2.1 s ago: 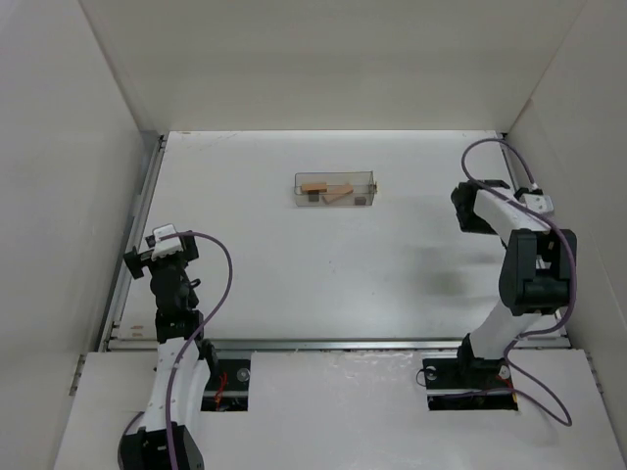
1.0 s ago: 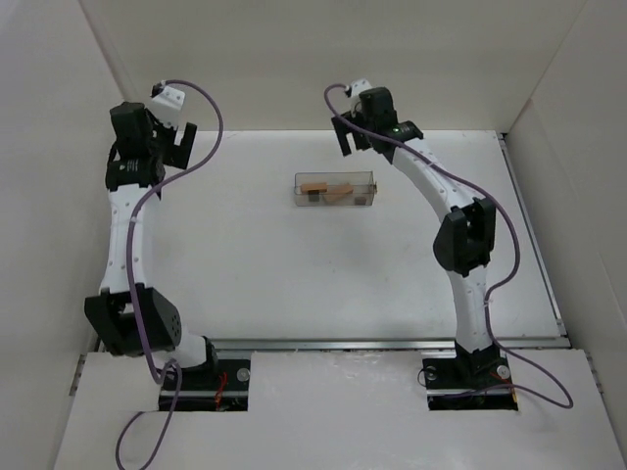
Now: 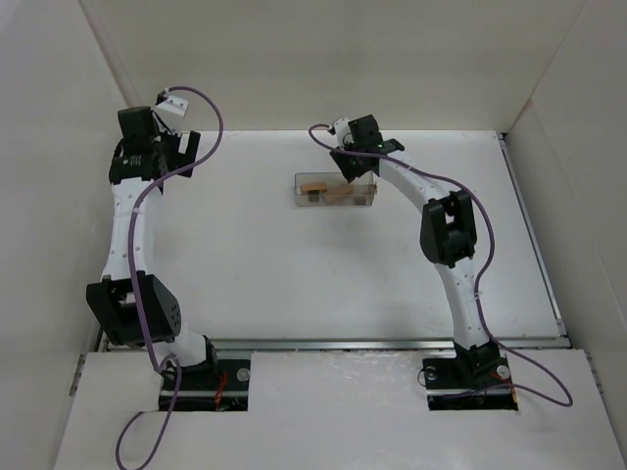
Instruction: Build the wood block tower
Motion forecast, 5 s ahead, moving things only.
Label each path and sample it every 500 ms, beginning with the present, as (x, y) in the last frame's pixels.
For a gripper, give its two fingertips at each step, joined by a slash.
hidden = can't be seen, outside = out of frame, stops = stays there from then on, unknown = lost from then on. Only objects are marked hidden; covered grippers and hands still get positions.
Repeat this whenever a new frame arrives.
clear plastic box: (335, 189) (331, 184) (328, 200) (325, 207) (370, 184) (370, 196) (370, 196) (370, 196) (371, 196) (377, 196) (401, 186)
long light wood block: (338, 194) (334, 189) (326, 202) (322, 208) hidden hidden hidden hidden hidden hidden (352, 207)
short light wood block: (313, 187) (317, 174) (319, 184) (315, 191) (371, 163) (366, 174) hidden (342, 186) stops
dark brown cube: (313, 197) (311, 182) (307, 187) (305, 192) hidden hidden hidden hidden hidden (353, 183) (353, 183)
reddish brown cube: (360, 201) (345, 205) (332, 218) (329, 226) hidden hidden hidden (376, 215) (377, 213) hidden (359, 231)
robot's right gripper: (344, 176)/(356, 167) (355, 178)/(355, 178) (345, 207)/(345, 207) (347, 215)/(348, 215) (382, 195)/(382, 195) (370, 211)/(380, 200) (351, 204)/(378, 189) (359, 212)/(387, 204) (368, 210)/(387, 203) (370, 215)/(385, 205) (405, 195)/(426, 196)

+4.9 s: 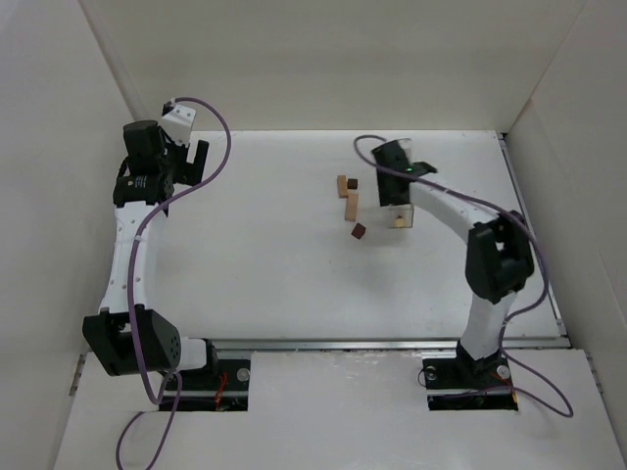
clear plastic box: (400, 184) (406, 193) (421, 196) stops
long light wood block: (352, 207) (352, 207) (352, 207) (352, 207) (352, 207) (352, 207) (352, 207) (345, 216) (331, 235) (328, 242) (327, 246)
short light wood block: (342, 186) (342, 186) (342, 186) (342, 186) (342, 186) (342, 186) hidden hidden (324, 186) stops
robot's left gripper: (154, 155)/(195, 167) (160, 157)/(200, 169) (164, 160)/(204, 170) (164, 160)/(205, 161) (164, 154)/(205, 155) (161, 159)/(203, 161) (163, 162)/(204, 164) stops
robot's right gripper: (393, 200)/(415, 198) (407, 204)/(420, 211) (416, 203)/(434, 217) (411, 188)/(440, 193) (390, 214)/(397, 213) (401, 213)/(413, 212) (342, 204)/(365, 200) (346, 214)/(355, 211) (331, 245)/(336, 237) (332, 249)/(331, 240) (331, 253)/(329, 244)

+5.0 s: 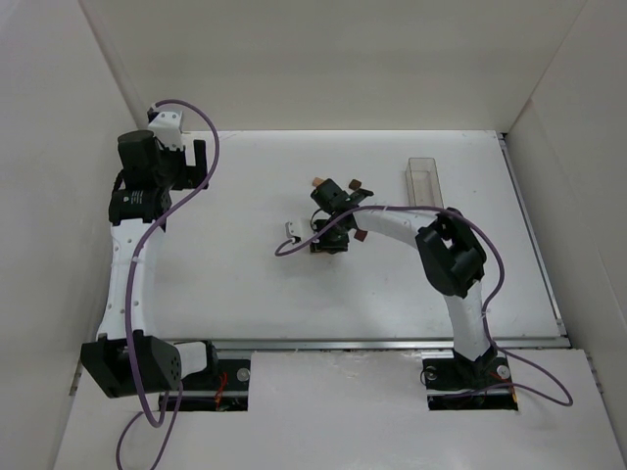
short light wood block: (324, 186) (324, 186) (324, 186) (324, 186) (324, 186) (324, 186) (322, 182) (324, 163) (329, 180) stops
robot's left gripper: (162, 165)/(204, 168) (162, 165)/(203, 168) (162, 165)/(203, 169) (162, 166)/(203, 170) (161, 167)/(202, 171) (161, 168)/(202, 171) (166, 168)/(206, 174) (239, 157)/(262, 182) (310, 155)/(317, 181) (323, 163)/(327, 191) (329, 176)/(331, 186)
robot's right gripper: (331, 253)/(329, 244) (330, 253)/(329, 244) (329, 257)/(329, 229) (318, 190)/(334, 164) (317, 196)/(340, 185) (318, 192)/(342, 183) (326, 190)/(328, 189) (329, 175)/(334, 170) (333, 192)/(336, 185) stops

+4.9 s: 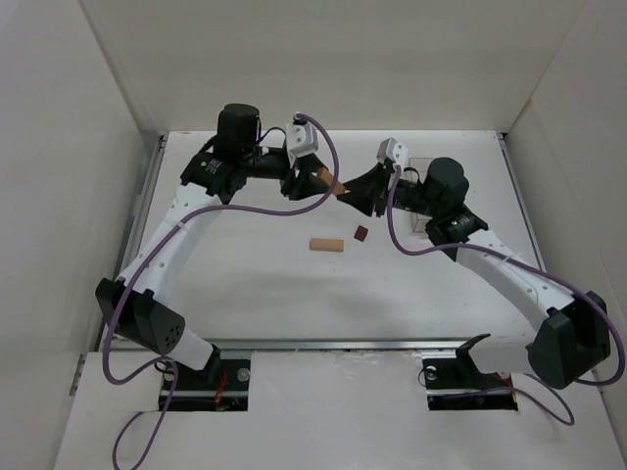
robot's left gripper: (329, 172)/(331, 187) (328, 176)/(331, 185) (324, 207)/(326, 215) (324, 231)/(325, 239) (327, 234)/(329, 242) (326, 232)/(329, 239) (325, 233)/(327, 240) stops
robot's right gripper: (337, 195)/(339, 187) (330, 206)/(340, 178) (365, 207)/(389, 190) (383, 226)/(411, 214) stops

